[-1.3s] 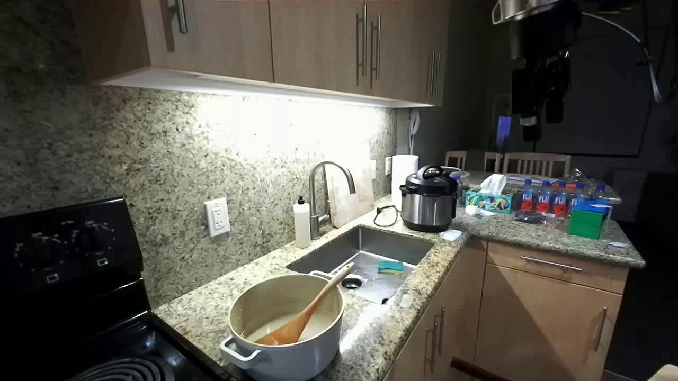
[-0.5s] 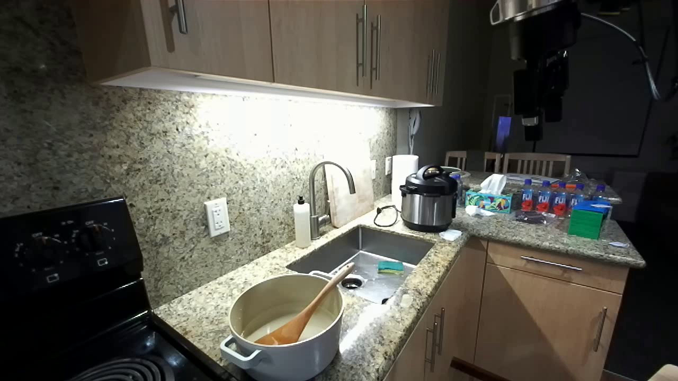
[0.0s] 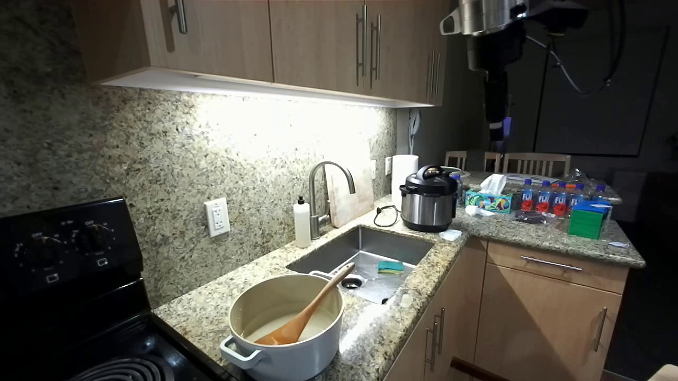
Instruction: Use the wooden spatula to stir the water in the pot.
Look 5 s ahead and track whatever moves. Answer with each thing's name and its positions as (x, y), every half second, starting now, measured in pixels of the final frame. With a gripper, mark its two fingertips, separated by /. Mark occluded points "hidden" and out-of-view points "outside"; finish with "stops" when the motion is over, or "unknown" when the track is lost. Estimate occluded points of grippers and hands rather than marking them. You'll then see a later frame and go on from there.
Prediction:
gripper: (498, 119)/(497, 139) (421, 142)/(428, 161) (356, 175)/(369, 197) (353, 177)/(367, 199) (343, 173)/(365, 191) (343, 202)/(371, 212) (326, 220)/(354, 232) (327, 247)/(351, 259) (333, 260)/(356, 272) (336, 266)/(355, 278) (339, 268)/(351, 277)

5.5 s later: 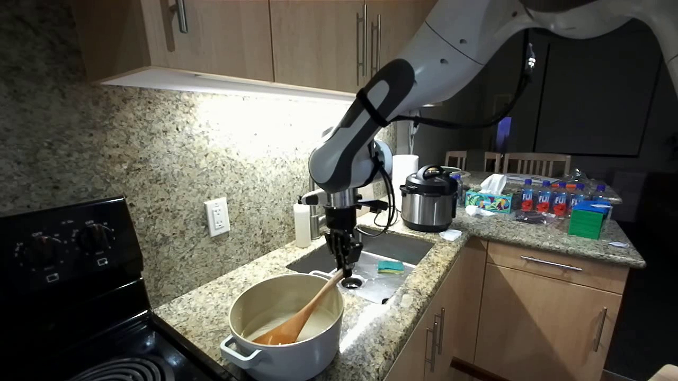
wooden spatula: (296, 319) (292, 314) (293, 305) (307, 294) (326, 300) (305, 308) (288, 304) (298, 293) (314, 287) (302, 296) (290, 305)
gripper: (342, 273)/(348, 277) (339, 269)/(344, 273) (332, 250)/(337, 254) (348, 237)/(352, 242) (358, 236)/(363, 240) (333, 248)/(339, 252) (325, 246)/(330, 251) (334, 240)/(338, 245) (349, 231)/(353, 236) (351, 239)/(357, 242) (322, 246)/(328, 250)

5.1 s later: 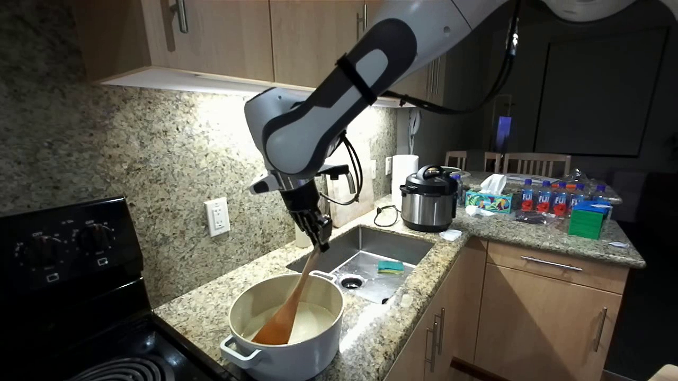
wooden spatula: (288, 306) (298, 298) (307, 290) (315, 296) (311, 306) (286, 303) (291, 297) (310, 292) (331, 286) (313, 295) (292, 301)
gripper: (319, 246)/(326, 249) (320, 237)/(325, 240) (337, 229)/(342, 232) (351, 229)/(357, 232) (340, 245)/(346, 248) (316, 245)/(321, 248) (323, 238)/(328, 241) (341, 222)/(345, 225) (360, 217)/(365, 220) (340, 232)/(346, 234) (312, 244)/(318, 247)

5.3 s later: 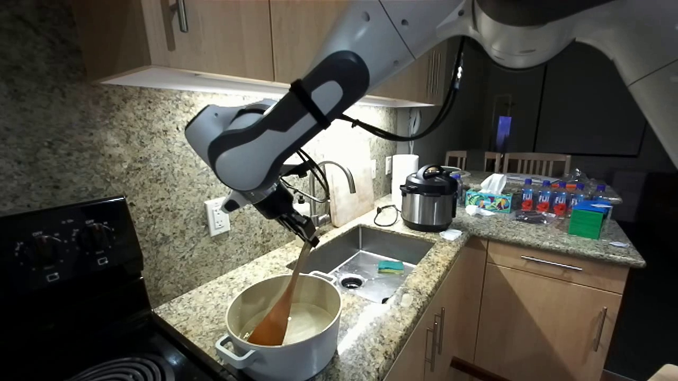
wooden spatula: (283, 303) (298, 284) (317, 280) (309, 291) (287, 301) (289, 293) (294, 284) (311, 273) (320, 284) (291, 301) (279, 296)
gripper: (310, 241)/(316, 244) (326, 226)/(330, 230) (343, 218)/(347, 221) (328, 230)/(334, 232) (310, 244)/(316, 245) (312, 234)/(317, 237) (320, 228)/(325, 230) (338, 213)/(342, 215) (338, 218)/(343, 220) (313, 240)/(319, 241) (302, 235)/(308, 236)

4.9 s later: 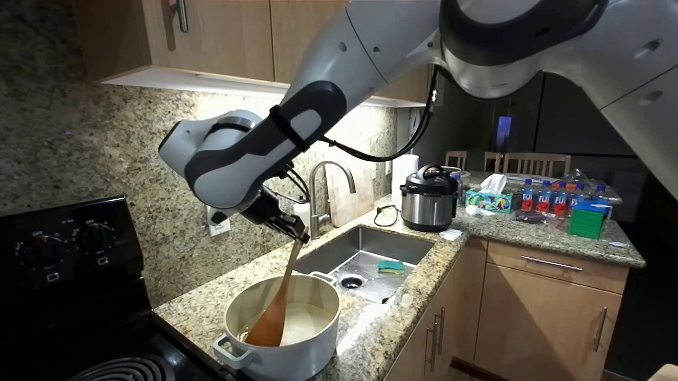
wooden spatula: (276, 300) (287, 286) (314, 273) (304, 287) (293, 302) (274, 300) (276, 297) (291, 287) (309, 282) (309, 293) (289, 302)
gripper: (301, 238)/(307, 240) (311, 224)/(317, 226) (332, 208)/(337, 210) (323, 219)/(329, 220) (300, 237)/(307, 236) (289, 235)/(296, 236) (300, 233)/(306, 234) (317, 229)/(322, 231) (334, 220)/(339, 221) (329, 231)/(335, 231) (304, 243)/(311, 244)

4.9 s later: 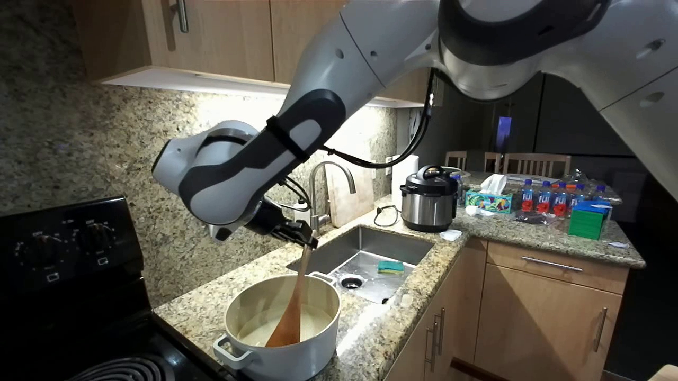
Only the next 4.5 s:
wooden spatula: (293, 303) (277, 299) (282, 291) (295, 280) (313, 282) (301, 295) (283, 302) (290, 293) (297, 286) (300, 289)
gripper: (310, 244)/(317, 244) (296, 237)/(303, 238) (305, 228)/(311, 229) (319, 218)/(325, 220) (335, 217)/(340, 218) (321, 238)/(327, 238) (304, 243)/(310, 243) (314, 232)/(320, 233) (326, 225)/(331, 227) (320, 223)/(325, 224)

